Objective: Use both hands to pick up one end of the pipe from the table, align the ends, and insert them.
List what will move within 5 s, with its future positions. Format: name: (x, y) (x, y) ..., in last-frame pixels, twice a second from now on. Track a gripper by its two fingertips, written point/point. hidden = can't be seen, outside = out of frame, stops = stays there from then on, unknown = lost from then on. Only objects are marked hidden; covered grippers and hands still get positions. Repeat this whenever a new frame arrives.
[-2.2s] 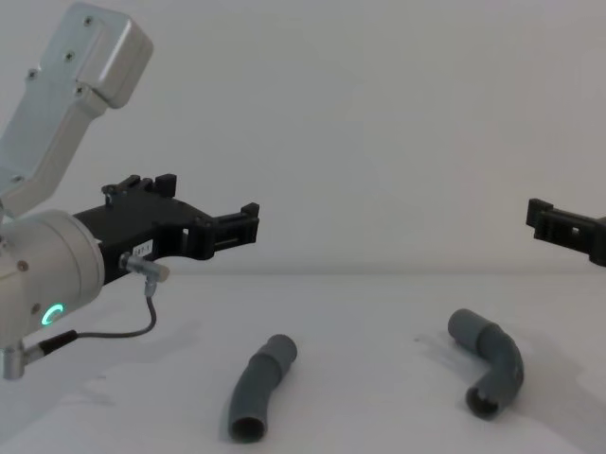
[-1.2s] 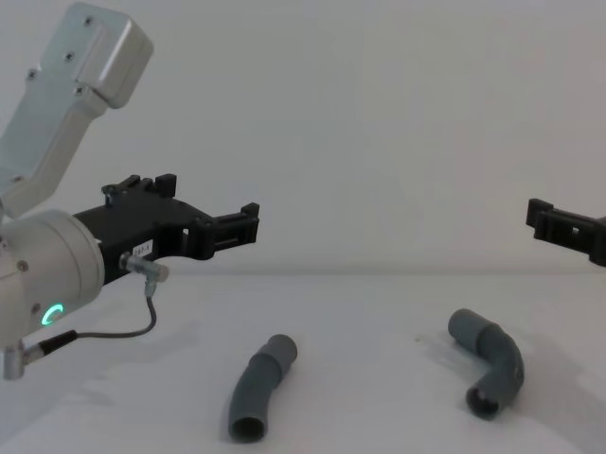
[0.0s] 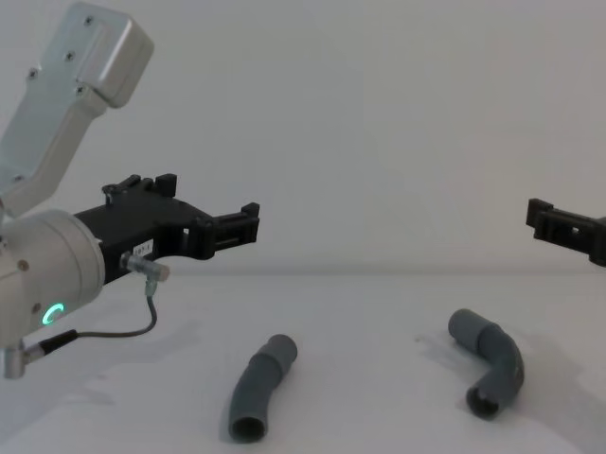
gray curved hose: (494, 359) (494, 359) (494, 359) (494, 359) (494, 359) (494, 359) (494, 358) (491, 354) (488, 352) (485, 350) (483, 348)
robot's left gripper: (174, 181)/(253, 213) (191, 177)/(269, 208) (200, 197)/(279, 228) (206, 211)/(289, 243) (224, 225)/(309, 251) (232, 254)/(318, 276) (229, 286)/(316, 309) (218, 311)/(305, 333) (216, 333)/(303, 351) (212, 338)/(297, 356) (214, 345)/(293, 362)
robot's right gripper: (531, 206)/outside (491, 219)/(572, 202) (448, 265)/(518, 242) (441, 314)/(505, 287) (440, 339)/(501, 310) (446, 350)/(507, 320) (443, 351)/(504, 322) (441, 349)/(500, 320) (440, 349)/(499, 321) (436, 348)/(494, 322) (434, 348)/(492, 323)

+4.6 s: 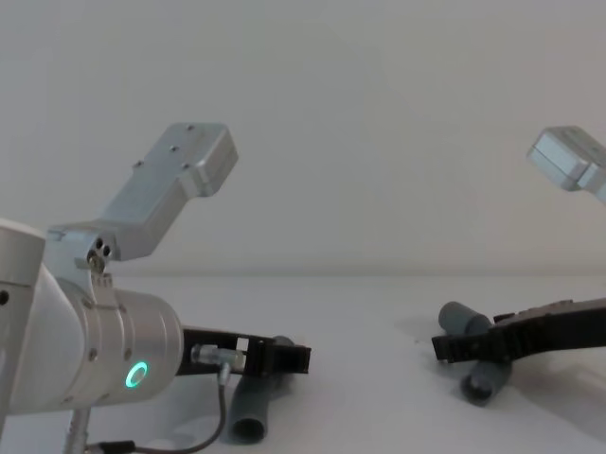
gray hose with white connector: (260, 381) (251, 382) (243, 382) (237, 380) (237, 380) (234, 349) (238, 294) (251, 237) (279, 202) (310, 173) (336, 149)
gray curved hose: (484, 349) (482, 347) (480, 346) (477, 343) (478, 343) (489, 330) (519, 292) (543, 253) (554, 241) (562, 235) (567, 224)
robot's left gripper: (211, 340)/(296, 358) (217, 346)/(290, 362) (234, 350)/(273, 359) (237, 352)/(268, 358) (237, 352)/(268, 359) (239, 321)/(269, 331) (248, 260)/(275, 277) (271, 200)/(293, 225) (310, 155)/(324, 189) (352, 133)/(354, 174) (388, 128)/(379, 170)
robot's right gripper: (435, 348)/(493, 323) (434, 347)/(491, 323) (445, 342)/(478, 329) (455, 339)/(472, 332) (456, 339)/(472, 333) (465, 325)/(480, 317) (489, 280)/(502, 270) (511, 241)/(521, 228) (526, 224)/(533, 206) (541, 230)/(544, 207) (548, 238)/(550, 214)

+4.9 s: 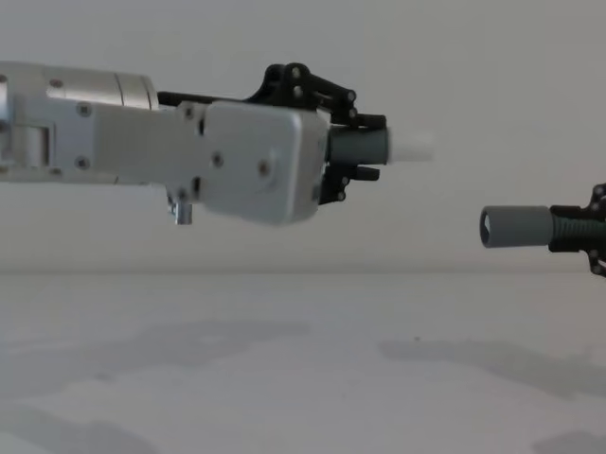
gray hose with white connector: (334, 149) (342, 148) (346, 144) (337, 130) (332, 121) (331, 119) (329, 118) (328, 116) (327, 114) (324, 114) (321, 113)
gray curved hose: (568, 230) (563, 203) (558, 180) (556, 174) (548, 169) (534, 167) (522, 162) (521, 152) (518, 143) (513, 142) (509, 141)
robot's left gripper: (382, 128)/(374, 170) (405, 138)/(388, 178) (403, 137)/(384, 177) (392, 113)/(377, 153) (388, 106)/(375, 147) stops
robot's right gripper: (548, 240)/(550, 216) (538, 209)/(542, 186) (528, 176)/(534, 155) (526, 174)/(532, 153) (521, 162)/(527, 140) (504, 162)/(510, 138) (492, 163)/(497, 140) (492, 144)/(498, 121) (489, 137)/(495, 114) (483, 135)/(489, 112) (480, 134)/(486, 111)

